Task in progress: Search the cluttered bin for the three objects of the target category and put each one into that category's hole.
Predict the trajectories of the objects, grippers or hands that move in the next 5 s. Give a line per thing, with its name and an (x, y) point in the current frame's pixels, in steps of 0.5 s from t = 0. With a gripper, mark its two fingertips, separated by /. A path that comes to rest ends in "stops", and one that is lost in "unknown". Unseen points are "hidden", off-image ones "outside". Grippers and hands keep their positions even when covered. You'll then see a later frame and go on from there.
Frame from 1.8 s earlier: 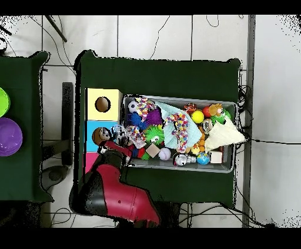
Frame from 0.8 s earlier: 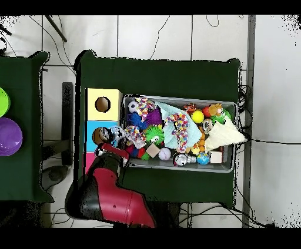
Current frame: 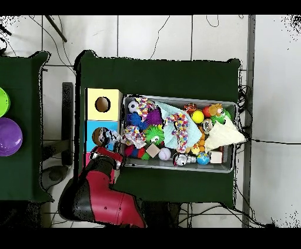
silver and blue toy robot: (110, 136) (111, 137) (109, 137) (109, 136) (110, 135) (108, 136) (107, 136) (106, 136) stops
gripper: (116, 139)/(120, 140) (118, 139)/(122, 141) (116, 140)/(120, 141) (116, 139)/(120, 140) (117, 138)/(121, 140) (116, 137)/(120, 139) (113, 138)/(117, 140) (112, 138)/(116, 140) (111, 140)/(114, 142) (109, 142)/(113, 144) (108, 142)/(112, 144)

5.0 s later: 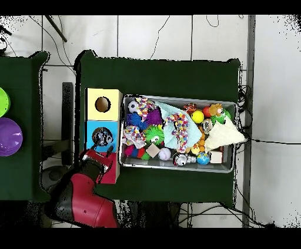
gripper: (106, 141)/(114, 145) (106, 140)/(115, 144) (105, 139)/(115, 144) (103, 137)/(113, 142) (102, 134)/(112, 139) (117, 131)/(126, 135) (152, 133)/(161, 136) (174, 135)/(183, 139) (177, 134)/(185, 137) (179, 127)/(186, 130) (179, 123)/(187, 126)

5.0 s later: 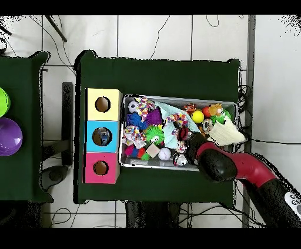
cream cloth: (224, 135) (224, 135) (224, 135) (224, 135) (224, 135) (224, 135) (224, 135) (224, 134) (224, 133) (224, 132) (221, 129)
purple bowl: (4, 137) (3, 137) (1, 137) (3, 138) (3, 138) (4, 138) (6, 139) (6, 139) (6, 139) (8, 138) (11, 137)
shiny silver toy: (207, 126) (207, 126) (207, 126) (207, 126) (207, 126) (207, 126) (207, 126) (207, 126) (207, 125) (207, 124) (208, 118)
gripper: (179, 123)/(187, 126) (188, 124)/(195, 126) (197, 126)/(204, 128) (198, 128)/(206, 129) (192, 135)/(202, 135) (208, 142)/(217, 144) (217, 144)/(226, 147) (212, 139)/(220, 142) (216, 137)/(216, 137) (216, 137)/(216, 137) (211, 131)/(211, 131)

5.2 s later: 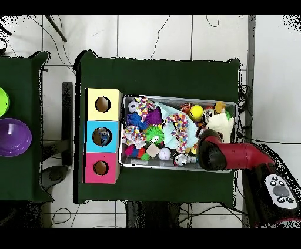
cream cloth: (220, 127) (211, 122) (193, 118) (180, 121) (182, 121) (189, 119) (200, 123) (202, 124) (198, 124) (194, 124) (194, 125)
purple bowl: (12, 137) (4, 139) hidden hidden hidden hidden hidden hidden hidden hidden hidden
shiny silver toy: (208, 116) (203, 111) (203, 110) (203, 110) (203, 110) (203, 110) (205, 110) stops
multicolored dotted cloth: (179, 130) (179, 130) (174, 130) (169, 130) (169, 130) (173, 129) (180, 129) (181, 128) (179, 128) (176, 128) (176, 127)
gripper: (209, 126)/(209, 126) (200, 118)/(200, 118) (178, 118)/(178, 118) (169, 121)/(169, 121) (170, 122)/(178, 124) (181, 118)/(190, 121) (196, 125)/(202, 130) (193, 123)/(200, 128) (185, 121)/(193, 126) (184, 124)/(192, 128) (185, 125)/(194, 130)

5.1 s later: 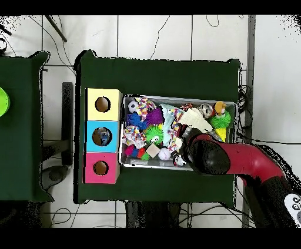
gripper: (185, 125)/(194, 130) (188, 126)/(196, 130) (202, 132)/(209, 137) (207, 142)/(213, 147) (201, 143)/(207, 148) (202, 141)/(208, 145) (202, 140)/(209, 145) (204, 140)/(210, 144) (209, 139)/(217, 143) (219, 131)/(228, 133) (215, 121)/(225, 120)

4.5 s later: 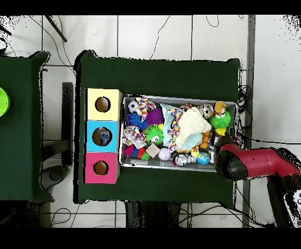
gripper: (219, 130)/(229, 131) (215, 120)/(224, 119) (223, 126)/(232, 127) (232, 132)/(241, 132) (237, 136)/(247, 137) (239, 138)/(249, 139) (237, 137)/(247, 138) (231, 133)/(241, 134) (228, 133)/(237, 134) (224, 136)/(233, 137) (215, 140)/(224, 141)

